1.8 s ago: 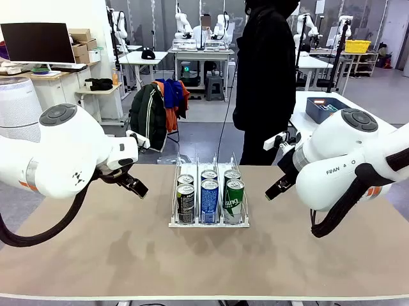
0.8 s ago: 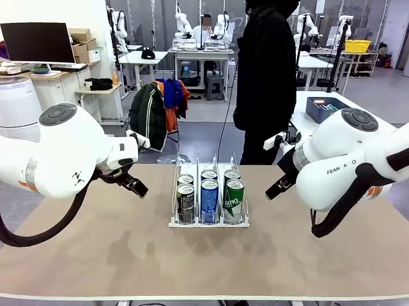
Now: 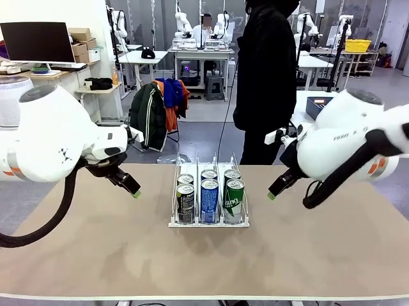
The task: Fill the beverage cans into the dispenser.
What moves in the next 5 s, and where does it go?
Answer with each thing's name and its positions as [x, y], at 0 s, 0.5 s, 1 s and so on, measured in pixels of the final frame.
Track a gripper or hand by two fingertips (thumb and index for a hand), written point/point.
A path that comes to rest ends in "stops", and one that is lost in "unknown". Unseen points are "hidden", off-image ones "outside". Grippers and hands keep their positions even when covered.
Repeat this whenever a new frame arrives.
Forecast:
robot's left gripper: [137, 195]/[119, 183] [129, 185]/[110, 172] [130, 183]/[111, 171] [130, 183]/[111, 171] [130, 183]/[111, 171] [130, 183]/[111, 171] [121, 161]/[104, 148] [101, 122]/[85, 108] [93, 108]/[75, 90] [84, 96]/[64, 79] [84, 96]/[65, 79]
robot's right gripper: [286, 186]/[269, 198] [298, 177]/[283, 187] [301, 175]/[285, 185] [303, 146]/[290, 151] [314, 99]/[303, 103] [324, 81]/[313, 85] [322, 82]/[312, 87] [322, 82]/[312, 87] [328, 69]/[318, 74] [343, 50]/[335, 52] [343, 50]/[335, 52]

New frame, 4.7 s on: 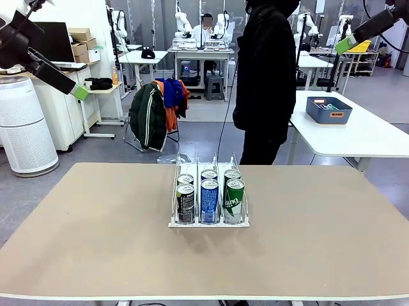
hand on the left: outside outside outside outside outside outside outside outside outside [323, 100]/[321, 106] [333, 108]/[332, 116]
robot's left gripper: [84, 96]/[65, 79] [82, 90]/[63, 76] [84, 58]/[65, 48] [86, 58]/[67, 48] [91, 52]/[72, 43] [96, 49]/[77, 43] stops

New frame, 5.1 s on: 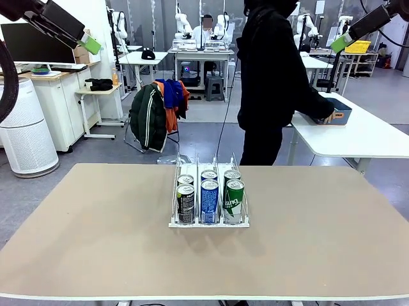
blue plastic basket with orange trim: [328, 111] [328, 92] [320, 85] [309, 81] [283, 90] [242, 97] [227, 100] [212, 103] [214, 104] stops
hand on the left: [336, 110]/[334, 119] [334, 89]/[339, 96] [321, 78]/[326, 87] [304, 71]/[308, 82] [262, 82]/[266, 90] [207, 83]/[209, 96] [191, 87]/[192, 100] [176, 92]/[174, 104] [178, 93]/[175, 105] [181, 95]/[172, 104] [200, 89]/[193, 93]
hand on the right: outside outside outside [304, 69]/[310, 67] [290, 80]/[298, 78] [264, 86]/[273, 86] [252, 88]/[259, 91] [240, 89]/[245, 96] [242, 88]/[249, 97] stops

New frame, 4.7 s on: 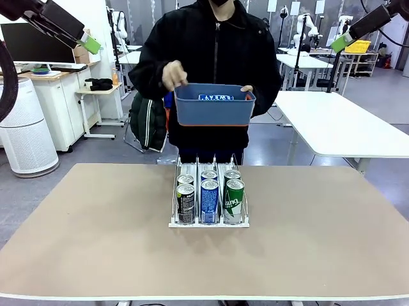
blue Pocari Sweat can: [216, 101] [221, 101] [221, 95] [185, 67] [145, 61] [130, 82] [124, 83] [121, 84] [122, 87] stops
blue plastic basket with orange trim: [214, 105] [217, 106] [220, 106] [223, 102] [222, 98] [218, 95] [216, 95] [216, 96] stops
hand on the left: [187, 84]/[179, 87] [208, 93]/[202, 96] [217, 91]/[212, 96] [181, 71]/[182, 77] [150, 72]/[148, 80] [147, 87]/[130, 98] [143, 88]/[124, 99] [142, 90]/[122, 102] [142, 92]/[123, 104] stops
hand on the right: [242, 90]/[250, 98] [244, 88]/[252, 95] [246, 87]/[255, 95] [250, 86]/[258, 93] [248, 82]/[256, 88] [243, 80]/[251, 85] [244, 81]/[252, 87] [245, 82]/[253, 88] [246, 83]/[254, 89] stops
robot's left gripper: [96, 50]/[78, 44] [96, 50]/[78, 44] [96, 50]/[78, 44] [96, 50]/[78, 44] [96, 50]/[78, 44] [96, 50]/[78, 44] [96, 50]/[78, 44] [96, 50]/[78, 44] [96, 50]/[78, 44] [96, 52]/[77, 47] [96, 60]/[78, 54]

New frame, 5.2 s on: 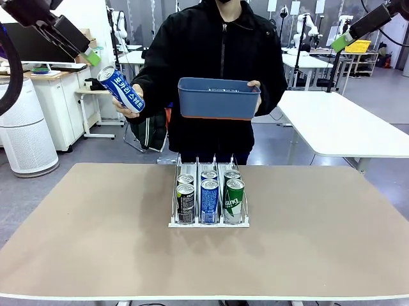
robot's left gripper: [97, 63]/[79, 56] [104, 71]/[89, 60] [107, 73]/[94, 61] [114, 79]/[103, 68] [119, 87]/[109, 77] [118, 88]/[107, 79] [117, 88]/[114, 86] [114, 86]/[114, 86] [116, 89]/[109, 83] stops

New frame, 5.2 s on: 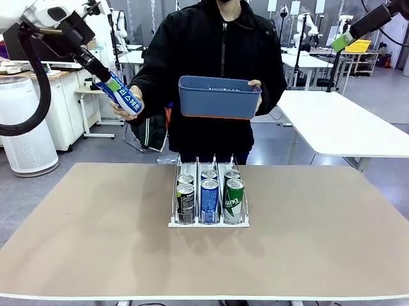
blue Pocari Sweat can: [119, 92] [120, 94] [119, 94] [119, 94] [119, 95] [132, 108] [153, 135] [164, 151] [167, 155] [179, 167] [193, 181]
hand on the left: [141, 98]/[119, 110] [129, 90]/[105, 112] [127, 88]/[105, 109] [138, 83]/[124, 105] [172, 78]/[168, 104] [177, 76]/[175, 104] stops
hand on the right: [249, 83]/[257, 90] [246, 83]/[254, 90] [242, 82]/[250, 89] [243, 81]/[250, 87] stops
robot's left gripper: [117, 89]/[110, 83] [117, 90]/[110, 83] [117, 90]/[110, 83] [117, 90]/[110, 83] [117, 90]/[110, 84] [129, 100]/[120, 94] [156, 130]/[147, 122] [164, 143]/[155, 135] [165, 145]/[154, 137] [185, 163]/[171, 153] [205, 191]/[192, 179]

